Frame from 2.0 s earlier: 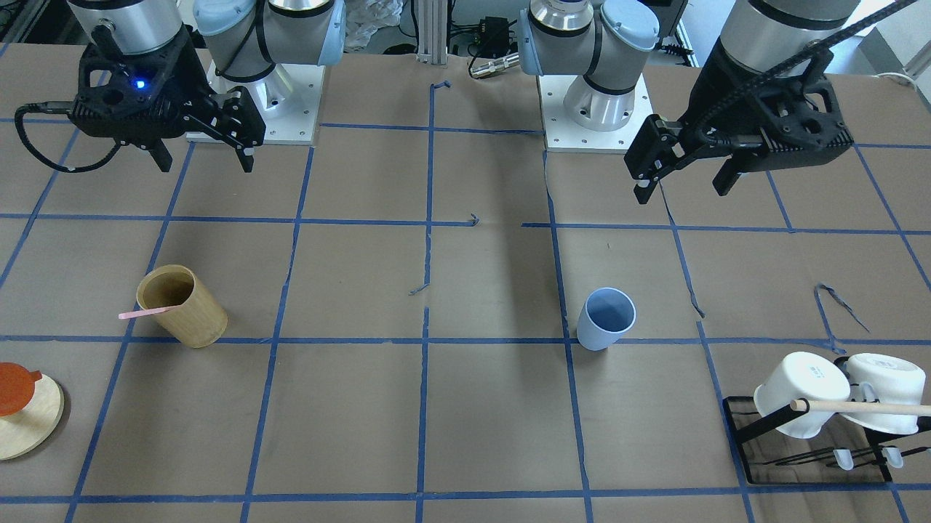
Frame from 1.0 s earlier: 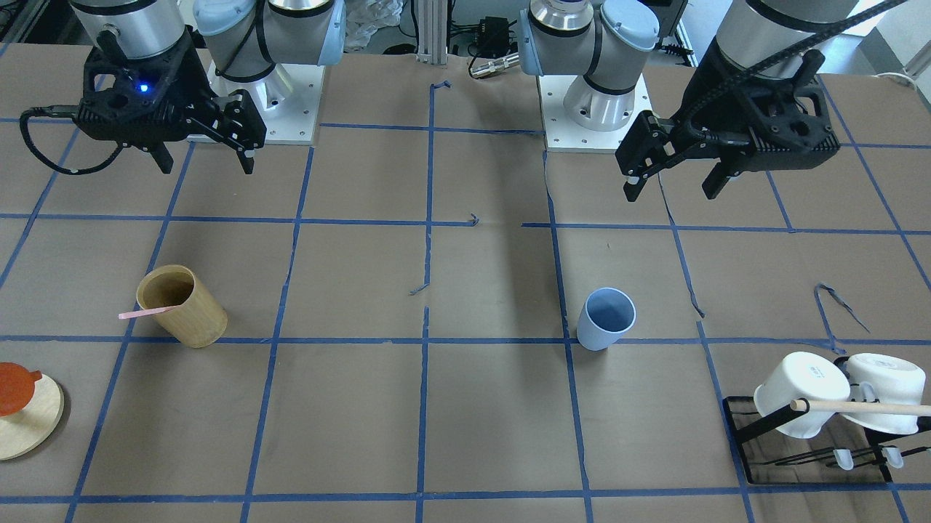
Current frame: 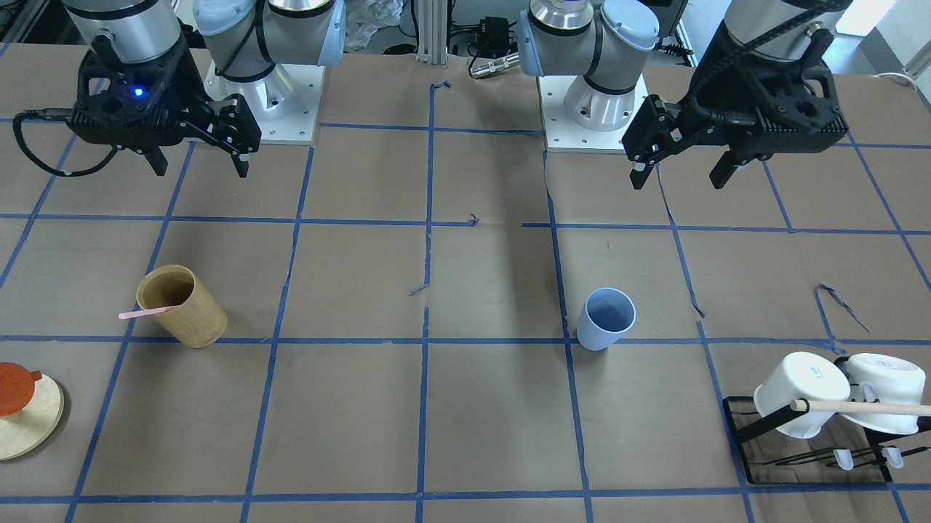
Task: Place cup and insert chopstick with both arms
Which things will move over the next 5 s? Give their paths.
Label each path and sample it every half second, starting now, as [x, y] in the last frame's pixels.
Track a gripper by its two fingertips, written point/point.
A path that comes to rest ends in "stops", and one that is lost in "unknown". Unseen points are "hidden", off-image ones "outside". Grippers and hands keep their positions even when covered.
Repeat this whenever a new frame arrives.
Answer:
light blue cup: [605, 318] [605, 318] [605, 318] [605, 318] [605, 318] [605, 318] [605, 318] [605, 318] [591, 319] [538, 318] [441, 309]
robot's left gripper: [711, 183]/[638, 184] [706, 182]/[634, 183] [707, 180]/[634, 181] [704, 188]/[633, 189] [696, 249]/[636, 248] [669, 278]/[615, 278] [661, 296]/[610, 299] [652, 304]/[606, 310] [620, 312]/[609, 314] [561, 315]/[558, 315] [464, 297]/[462, 298]
robot's right gripper: [243, 174]/[169, 172] [243, 174]/[169, 172] [244, 174]/[170, 172] [244, 177]/[171, 175] [232, 220]/[159, 217] [145, 244]/[75, 231] [120, 269]/[52, 253] [131, 316]/[67, 301] [159, 339]/[100, 327] [161, 349]/[103, 337] [162, 338]/[109, 327]

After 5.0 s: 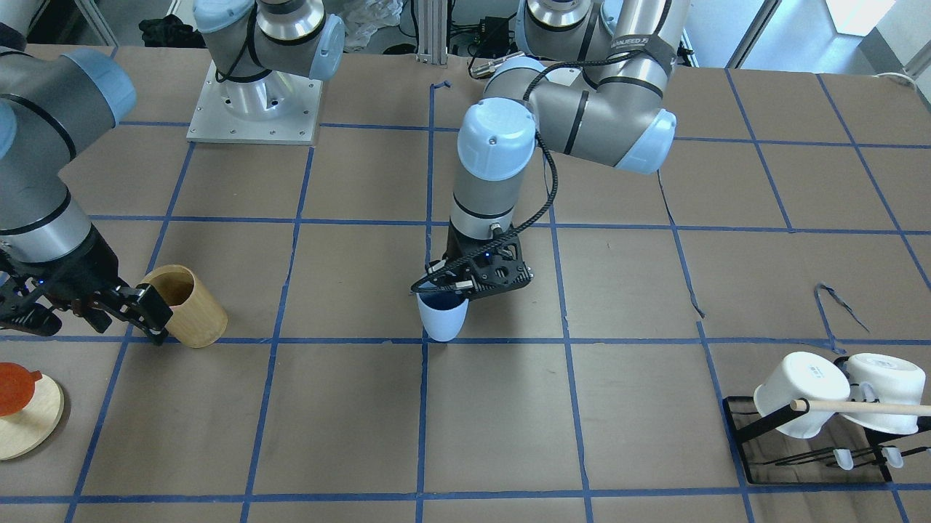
light blue cup: [442, 309] [429, 306] stops
pink chopstick: [148, 311] [148, 311] [148, 311] [150, 311] [151, 310] [147, 301] [136, 282] [157, 271] [255, 280] [353, 289] [414, 292]
robot's left gripper: [471, 299]/[468, 300] [446, 294]/[443, 294] [447, 294]/[444, 295] [451, 290]/[436, 294] [532, 287]/[475, 296] [662, 248]/[593, 252] [688, 210]/[615, 212] [688, 201]/[614, 203] stops
robot's right gripper: [162, 340]/[109, 329] [162, 324]/[117, 314] [151, 322]/[132, 317] [148, 322]/[134, 319] [141, 319]/[136, 318] [135, 311]/[130, 310] [79, 284]/[72, 283] [152, 275]/[144, 273] [334, 290]/[326, 288] [402, 295]/[395, 293] [405, 291]/[399, 290]

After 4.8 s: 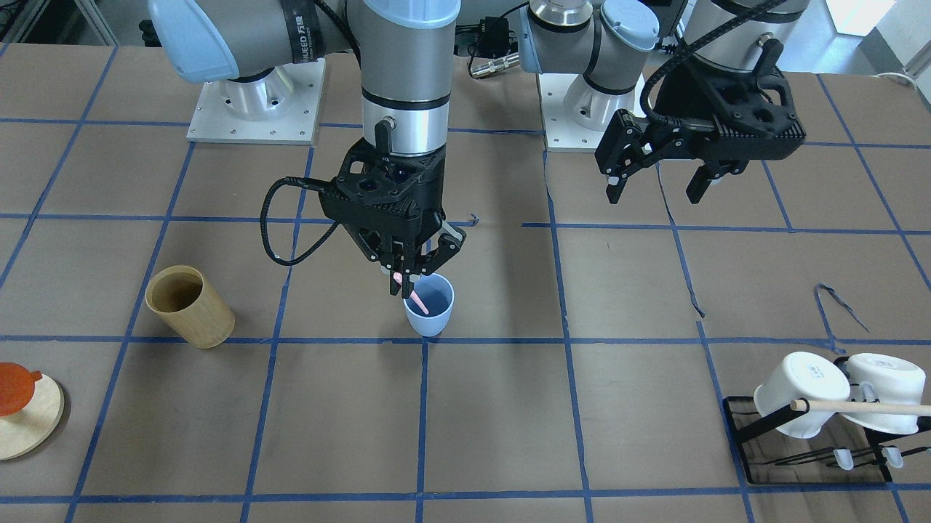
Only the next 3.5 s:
pink chopstick: [413, 295] [414, 287] [424, 300] [435, 315] stops
robot's right gripper: [404, 293]/[398, 291] [405, 286]/[398, 285] [408, 282]/[396, 278] [428, 282]/[366, 266] [363, 261]/[292, 247] [313, 201]/[241, 196] [262, 161]/[190, 154] [253, 161]/[180, 152]

